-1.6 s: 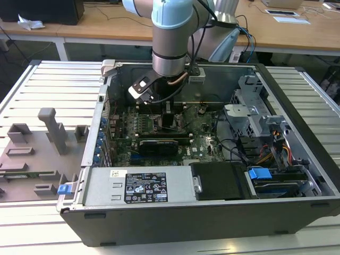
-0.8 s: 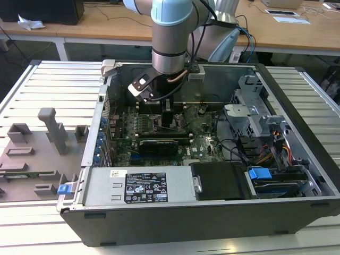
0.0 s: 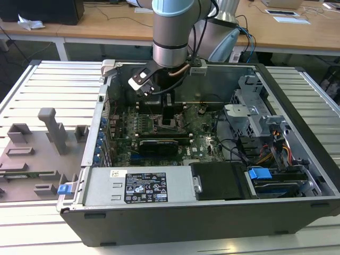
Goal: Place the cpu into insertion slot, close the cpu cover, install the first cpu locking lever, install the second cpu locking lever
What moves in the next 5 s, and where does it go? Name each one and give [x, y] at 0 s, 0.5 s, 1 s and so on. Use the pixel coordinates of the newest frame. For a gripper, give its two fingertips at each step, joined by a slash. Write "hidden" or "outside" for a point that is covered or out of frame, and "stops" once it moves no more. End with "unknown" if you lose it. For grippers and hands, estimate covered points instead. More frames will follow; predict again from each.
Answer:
gripper: [167, 124]/[165, 112] [167, 121]/[166, 108] [167, 114]/[166, 102] [168, 112]/[166, 100] [168, 112]/[166, 100] [167, 110]/[166, 103] [167, 107]/[167, 106] [167, 107]/[167, 106] [167, 106]/[167, 106] [168, 104]/[168, 104] [168, 100]/[168, 100]

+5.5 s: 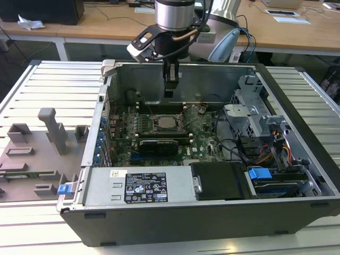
gripper: [168, 98]/[168, 97] [169, 95]/[169, 95] [169, 92]/[169, 92] [169, 89]/[169, 89] [170, 86]/[170, 86] [170, 84]/[170, 84] [170, 82]/[170, 81] [171, 78]/[171, 77] [171, 74]/[171, 73] [171, 71]/[171, 71] [171, 71]/[171, 71]

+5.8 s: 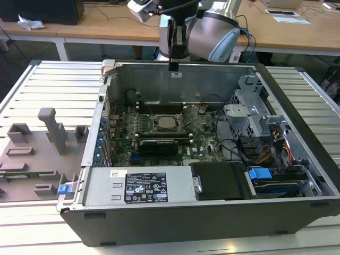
gripper: [174, 71]/[174, 71] [181, 73]/[181, 72] [183, 77]/[183, 77] [185, 83]/[185, 83] [185, 87]/[185, 87] [185, 90]/[185, 90] [184, 93]/[184, 93] [184, 93]/[184, 93] [184, 93]/[184, 93] [184, 93]/[184, 93] [191, 93]/[191, 93]

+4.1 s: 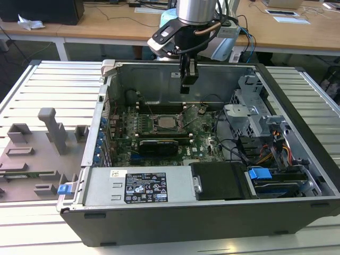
gripper: [184, 93]/[184, 93] [185, 93]/[185, 93] [193, 93]/[193, 93] [200, 93]/[200, 93] [207, 93]/[207, 93] [217, 92]/[217, 92] [222, 92]/[222, 92] [227, 92]/[227, 92] [231, 92]/[231, 92] [235, 92]/[235, 92] [238, 92]/[238, 91]

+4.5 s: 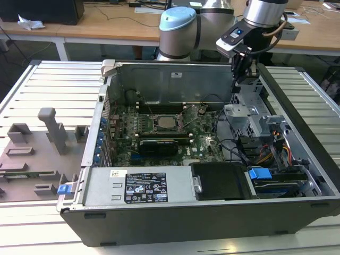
gripper: [235, 92]/[235, 92] [238, 92]/[238, 91] [242, 91]/[242, 91] [245, 91]/[245, 91] [246, 91]/[245, 91] [239, 91]/[239, 91] [233, 94]/[233, 94] [232, 97]/[232, 97] [222, 100]/[222, 100] [213, 104]/[213, 104] [208, 106]/[208, 106]

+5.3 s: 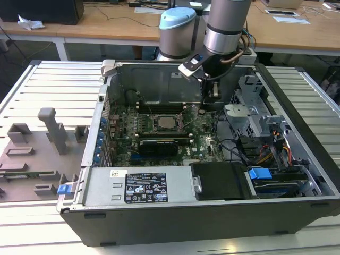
metal cpu socket cover: [188, 116] [186, 115] [184, 114] [181, 114] [178, 116] [174, 118] [171, 120] [167, 123] stops
gripper: [204, 109]/[204, 109] [199, 110]/[199, 109] [195, 110]/[195, 109] [190, 110]/[190, 109] [187, 110]/[187, 110] [184, 110]/[184, 110] [182, 110]/[182, 110] [177, 110]/[177, 110] [176, 110]/[176, 110] [174, 110]/[174, 110] [173, 110]/[173, 110]

